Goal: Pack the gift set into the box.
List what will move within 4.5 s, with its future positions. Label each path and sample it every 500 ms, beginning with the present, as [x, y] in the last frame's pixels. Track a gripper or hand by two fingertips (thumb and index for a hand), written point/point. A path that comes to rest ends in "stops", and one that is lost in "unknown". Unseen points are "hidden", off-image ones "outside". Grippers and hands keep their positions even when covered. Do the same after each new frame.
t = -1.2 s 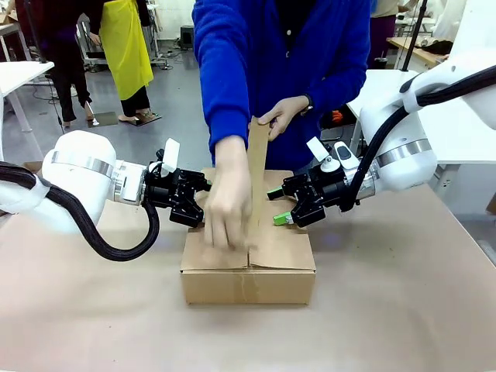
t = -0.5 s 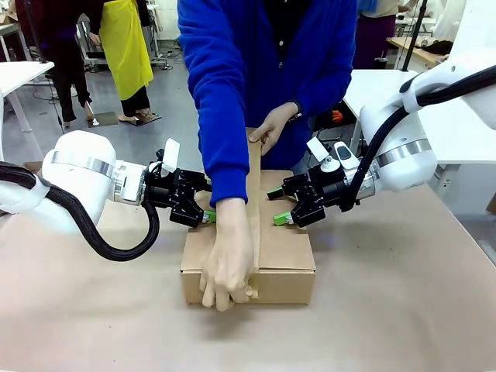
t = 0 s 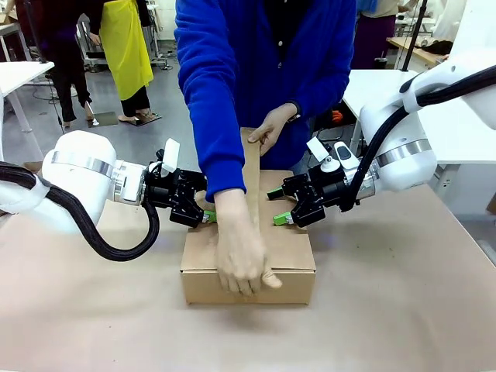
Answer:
brown packing tape strip: [248, 215] [247, 215] [247, 216] [247, 222] [247, 231] [247, 234] stops
hand on the left: [280, 284]/[257, 293] [287, 260]/[261, 296] [277, 218]/[259, 264] [274, 182]/[257, 223] [267, 166]/[250, 199] [244, 168]/[235, 187] [231, 164]/[226, 177] [199, 173]/[193, 186] [198, 173]/[192, 186] [195, 174]/[189, 188]
hand on the right: [249, 140]/[260, 153] [247, 141]/[259, 155] [245, 141]/[256, 153] [248, 144]/[257, 155] [259, 154]/[264, 164] [269, 158]/[278, 165] [277, 172]/[285, 179] [282, 173]/[289, 186] [287, 173]/[292, 186] [283, 174]/[289, 188]
robot's left gripper: [220, 218]/[222, 190] [220, 218]/[222, 190] [220, 218]/[222, 190] [220, 218]/[222, 190] [220, 218]/[222, 190] [220, 218]/[222, 190] [220, 218]/[222, 190] [220, 218]/[224, 190] [140, 183]/[148, 153] [111, 182]/[113, 156]
robot's right gripper: [269, 198]/[274, 220] [269, 198]/[274, 220] [269, 198]/[274, 220] [269, 199]/[274, 221] [269, 199]/[274, 221] [269, 199]/[274, 221] [269, 199]/[274, 221] [269, 197]/[275, 219] [342, 150]/[348, 174] [379, 155]/[380, 179]

